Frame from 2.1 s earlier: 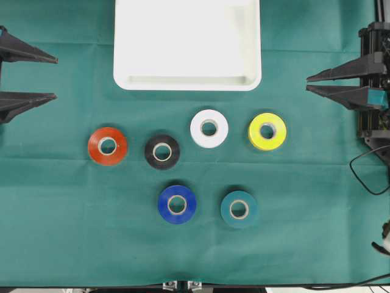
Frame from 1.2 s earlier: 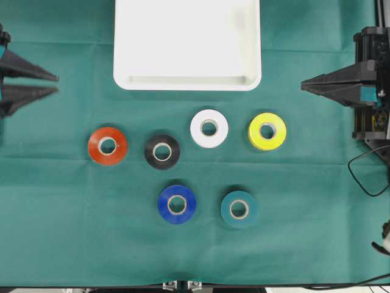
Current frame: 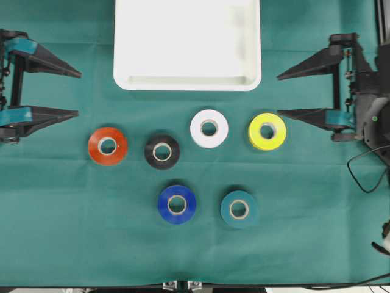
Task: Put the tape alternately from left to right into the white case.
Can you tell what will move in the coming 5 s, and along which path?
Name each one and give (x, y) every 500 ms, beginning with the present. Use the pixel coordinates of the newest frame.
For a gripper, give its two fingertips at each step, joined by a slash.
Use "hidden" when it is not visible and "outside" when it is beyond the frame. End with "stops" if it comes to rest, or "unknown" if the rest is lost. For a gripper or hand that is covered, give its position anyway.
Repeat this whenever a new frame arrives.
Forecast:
white tape roll: (209, 129) (209, 129) (209, 129) (209, 129) (209, 129) (209, 129) (209, 129) (209, 129) (209, 129) (207, 126) (207, 118)
robot's left gripper: (80, 77)/(77, 114) (101, 91)/(100, 123) (112, 98)/(113, 128) stops
robot's right gripper: (283, 116)/(282, 74) (261, 122)/(261, 84) (252, 126)/(253, 90) (250, 126)/(252, 91) (241, 142)/(242, 107) (226, 151)/(226, 117) (215, 154)/(215, 121) (209, 155)/(209, 123) (208, 153)/(208, 124) (206, 143)/(206, 131) (206, 139)/(206, 126)

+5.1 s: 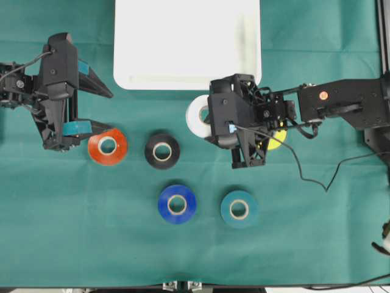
white tape roll: (207, 116) (216, 89) (228, 56) (228, 56) (228, 58) (223, 60) stops
robot's left gripper: (113, 98)/(113, 128) (112, 98)/(113, 128) (112, 98)/(113, 128) (112, 98)/(113, 128) (112, 98)/(113, 128) (112, 98)/(113, 128) (112, 98)/(113, 128) (112, 98)/(113, 128) (111, 99)/(112, 129) (110, 118)/(112, 147) (113, 134)/(114, 161)
robot's right gripper: (206, 138)/(206, 125) (212, 108)/(213, 95) (228, 76)/(230, 64) (222, 76)/(225, 64) (226, 78)/(229, 66) (226, 87)/(232, 58) (224, 89)/(230, 58) (225, 126)/(225, 94) (230, 137)/(231, 105) stops

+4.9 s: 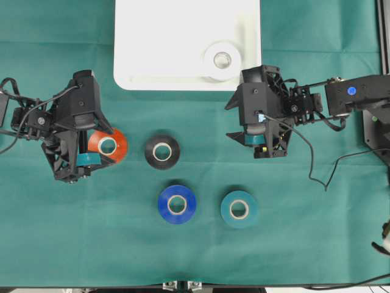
red tape roll: (107, 146) (107, 146) (107, 146) (107, 146) (107, 145) (108, 144) (113, 141) (123, 120) (146, 75) (170, 56) (180, 55)
robot's left gripper: (113, 134)/(114, 161) (103, 123)/(107, 149) (100, 121)/(105, 146) (101, 121)/(106, 146) (105, 123)/(109, 143) (108, 131)/(108, 133) (110, 128)/(111, 131) (121, 107)/(122, 110) (144, 60)/(145, 63) (172, 43)/(173, 46) (181, 42)/(182, 45)
robot's right gripper: (228, 138)/(229, 106) (227, 140)/(228, 108) (226, 142)/(227, 110) (226, 142)/(227, 110) (226, 142)/(226, 111) (226, 142)/(226, 111) (226, 142)/(226, 111) (226, 142)/(226, 111) (224, 143)/(224, 111) stops

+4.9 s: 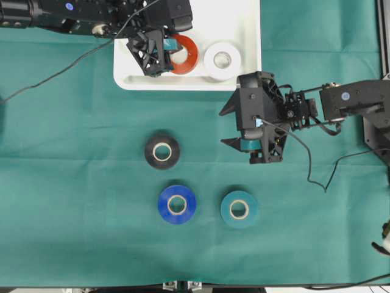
robot's left gripper: (181, 42)/(181, 45) (181, 38)/(183, 48) (178, 32)/(183, 63) (177, 48)/(179, 81) (170, 84)/(167, 118) (159, 110)/(154, 143) (143, 109)/(139, 142) stops
robot's right gripper: (223, 144)/(223, 112) (222, 144)/(223, 113) (222, 144)/(223, 113) (222, 144)/(222, 113) (222, 145)/(222, 113) (222, 147)/(222, 115) (223, 148)/(223, 116) (223, 151)/(222, 120) (228, 175)/(225, 144) (239, 210)/(235, 178) (241, 214)/(237, 184)

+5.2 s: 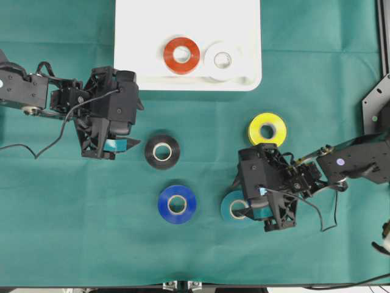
teal tape roll: (239, 209) (239, 209) (239, 209) (238, 212) (230, 193) (223, 131) (223, 76) (227, 39) (230, 23) (226, 23) (227, 24)
robot's right gripper: (239, 216)/(236, 185) (236, 215)/(234, 186) (234, 205)/(234, 194) (233, 206)/(232, 195) (229, 199)/(228, 187) (219, 128)/(220, 116) (223, 61)/(226, 50) (227, 32)/(231, 22) (229, 17)/(235, 7) (226, 16)/(232, 7) (222, 24)/outside

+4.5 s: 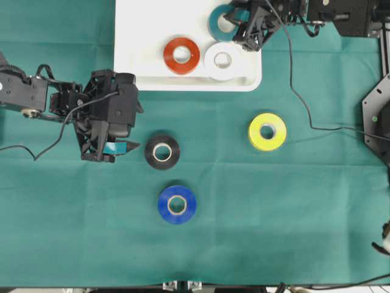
robot's left gripper: (143, 112)/(138, 145) (143, 112)/(138, 145) (143, 112)/(138, 145) (143, 112)/(138, 145) (143, 112)/(138, 145) (142, 112)/(137, 145) (142, 112)/(137, 145) (142, 112)/(137, 145) (142, 112)/(137, 145) (145, 113)/(141, 146) (152, 135)/(146, 167)
robot's right gripper: (226, 16)/(232, 7) (222, 24)/outside (223, 29)/(239, 1) (218, 55)/(230, 24) (214, 88)/(220, 54) (215, 118)/(216, 83) (218, 135)/(219, 101) (219, 142)/(219, 108) (220, 137)/(222, 103) stops

